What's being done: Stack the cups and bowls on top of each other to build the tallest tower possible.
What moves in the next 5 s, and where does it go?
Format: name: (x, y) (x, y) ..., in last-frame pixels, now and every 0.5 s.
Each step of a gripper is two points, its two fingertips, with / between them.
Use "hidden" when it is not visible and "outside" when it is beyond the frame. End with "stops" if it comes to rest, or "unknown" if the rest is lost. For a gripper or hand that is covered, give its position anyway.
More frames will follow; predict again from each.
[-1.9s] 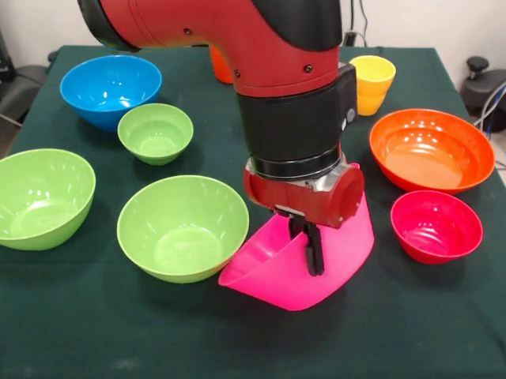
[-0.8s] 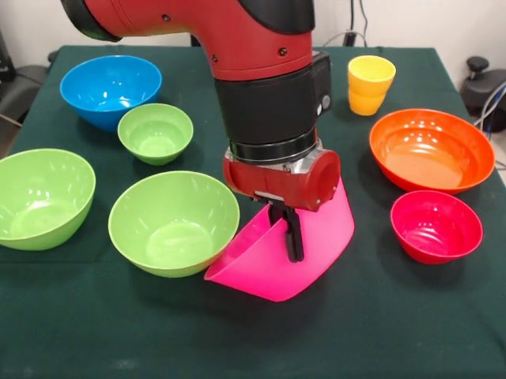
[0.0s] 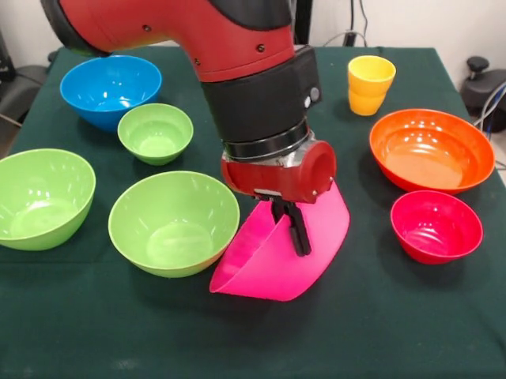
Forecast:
large pink bowl: (282, 229) (270, 226) (273, 226) (288, 223) (292, 219) (284, 210) (268, 210) (257, 210) stops
large green bowl: (174, 224) (174, 224) (174, 224) (174, 224) (174, 224) (174, 224) (165, 224) (158, 223) stops
robot gripper: (296, 250)/(304, 254) (265, 245)/(272, 249) (273, 245)/(280, 248) (312, 230)/(319, 231) (323, 216)/(331, 217) (314, 205)/(322, 205) (302, 196)/(309, 196) (292, 195)/(299, 195) (288, 200)/(295, 201) stops

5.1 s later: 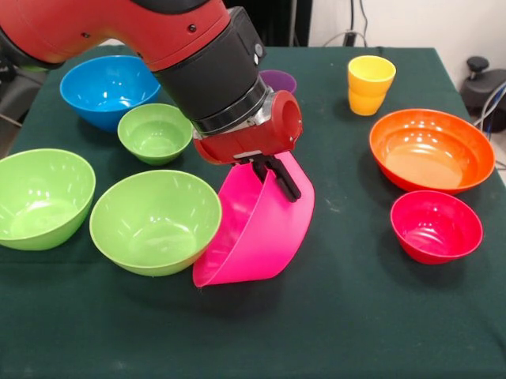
robot gripper: (287, 200)/(295, 201) (287, 200)/(295, 201) (288, 200)/(296, 201) (263, 202)/(308, 197) (263, 197)/(308, 189) (281, 113)/(342, 103) (318, 0)/(376, 6) outside outside outside (474, 159)/(504, 179)

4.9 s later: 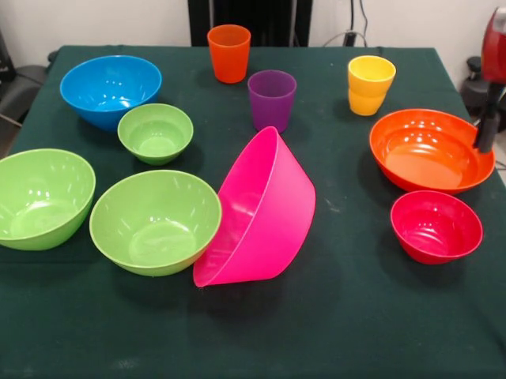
robot gripper: (482, 152)/(504, 171) (445, 190)/(498, 211) (434, 217)/(491, 238) (433, 242)/(489, 264) (422, 264)/(476, 288) (408, 274)/(461, 297) (402, 267)/(455, 292) (395, 250)/(449, 275) (381, 238)/(435, 264) (371, 238)/(424, 266) (366, 242)/(419, 271)

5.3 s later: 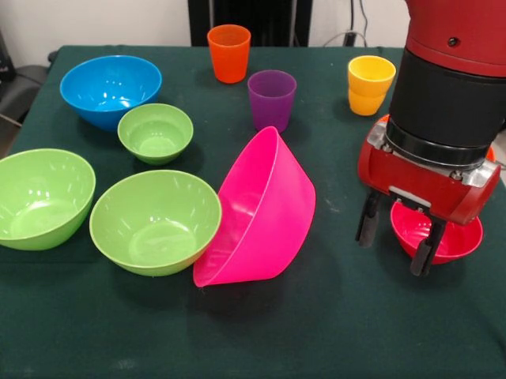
robot gripper: (364, 246)/(417, 276) (356, 246)/(405, 273) (343, 233)/(389, 256) (326, 225)/(366, 247) (316, 225)/(356, 247) (318, 226)/(359, 249) (322, 228)/(364, 251) (321, 228)/(364, 251) (331, 232)/(355, 245) (338, 235)/(349, 241) (338, 236)/(350, 242)

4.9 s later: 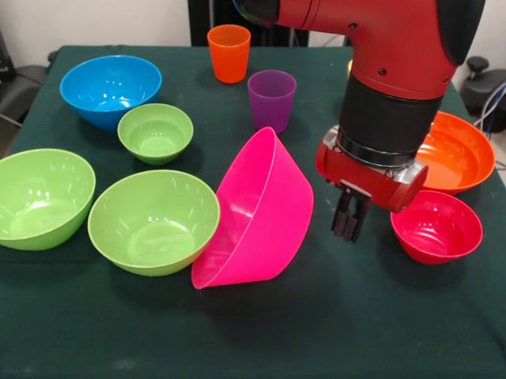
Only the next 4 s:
robot gripper: (338, 235)/(350, 241) (338, 238)/(351, 245) (327, 226)/(339, 233) (296, 237)/(309, 244) (278, 247)/(291, 254) (276, 249)/(288, 256) (283, 251)/(295, 258) (305, 256)/(318, 263) (326, 257)/(338, 265)

